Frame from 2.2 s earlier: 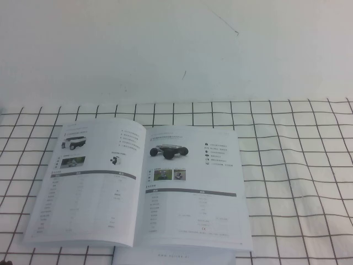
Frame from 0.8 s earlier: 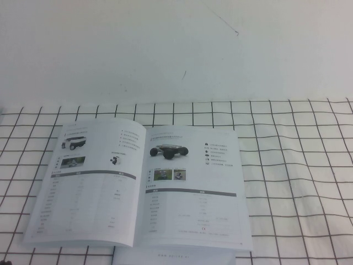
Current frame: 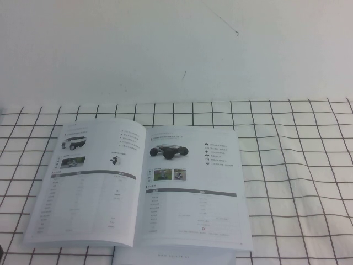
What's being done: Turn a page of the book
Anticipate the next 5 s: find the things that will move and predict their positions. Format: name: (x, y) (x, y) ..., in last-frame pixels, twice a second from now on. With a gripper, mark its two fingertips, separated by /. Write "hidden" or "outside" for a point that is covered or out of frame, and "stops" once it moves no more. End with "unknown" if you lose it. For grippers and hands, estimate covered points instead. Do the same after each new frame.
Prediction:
robot's left gripper: outside outside outside outside (51, 157)/(51, 157) (115, 160)/(115, 160) (116, 179)/(116, 179) (117, 183)/(117, 183) stops
robot's right gripper: outside outside outside outside outside (336, 192)/(336, 192) (260, 168)/(260, 168) (235, 173)/(252, 172) (229, 178)/(247, 180) (216, 168)/(232, 172) (219, 169)/(233, 171)

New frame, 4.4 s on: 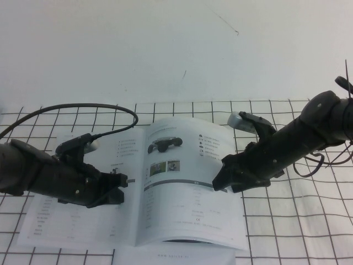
open white booklet: (137, 187) (139, 187) (141, 188) (142, 188) (142, 188) (140, 187) (139, 184) (142, 183) (143, 181) (143, 179) (144, 177)
robot's right gripper: (220, 173)/(236, 176) (212, 160)/(227, 163) (244, 190)/(258, 188) (228, 176)/(241, 176) (235, 179)/(251, 178) (231, 181)/(248, 181) (216, 170)/(230, 173) (201, 160)/(214, 164) (191, 149)/(201, 155) (188, 136)/(198, 143) (183, 126)/(191, 135)

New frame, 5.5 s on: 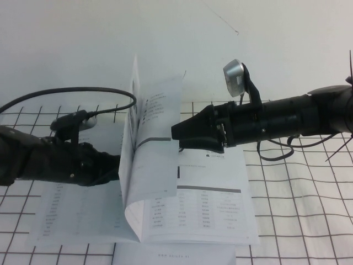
open white booklet: (145, 173) (145, 173) (145, 173) (145, 173) (145, 173) (145, 175) (145, 176) (144, 174) (145, 174) (147, 175) (150, 178)
robot's left gripper: (117, 155)/(117, 155) (105, 127)/(105, 127) (92, 175)/(92, 175) (102, 193)/(102, 193) (144, 211)/(144, 211) (150, 195)/(150, 195) (134, 185)/(134, 185) (112, 192)/(112, 192) (110, 193)/(110, 193) (119, 220)/(119, 220) (134, 223)/(134, 223)
robot's right gripper: (183, 120)/(190, 129) (183, 118)/(190, 126) (183, 118)/(190, 126) (182, 116)/(189, 123) (182, 115)/(189, 123) (182, 112)/(188, 120) (182, 106)/(188, 113) (215, 172)/(216, 172) (212, 188)/(212, 188) (215, 191)/(215, 191) (221, 195)/(221, 195)

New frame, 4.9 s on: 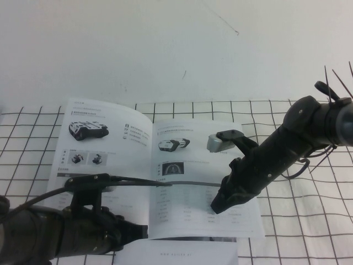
open white booklet: (149, 177) (157, 183) (156, 180) (159, 185) (163, 185) stops
robot's left gripper: (127, 222)/(127, 222) (151, 181)/(151, 181) (122, 181)/(123, 181) (119, 190)/(119, 190) (129, 163)/(129, 163) (140, 159)/(140, 159) (139, 172)/(139, 172) (143, 127)/(143, 127) (133, 123)/(133, 123) (41, 110)/(41, 110) (23, 131)/(23, 131)
robot's right gripper: (220, 195)/(220, 195) (221, 195)/(221, 195) (203, 200)/(203, 200) (213, 164)/(213, 164) (263, 163)/(263, 163) (264, 185)/(264, 185) (262, 199)/(262, 199) (262, 147)/(262, 147) (338, 95)/(338, 95) outside outside

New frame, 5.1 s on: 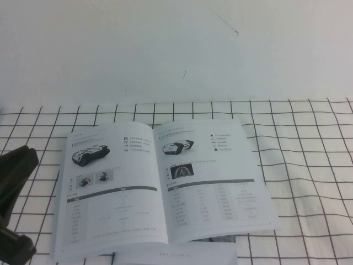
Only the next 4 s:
robot's left gripper: (23, 131)/(23, 131) (26, 134)/(26, 134) outside outside outside outside stops

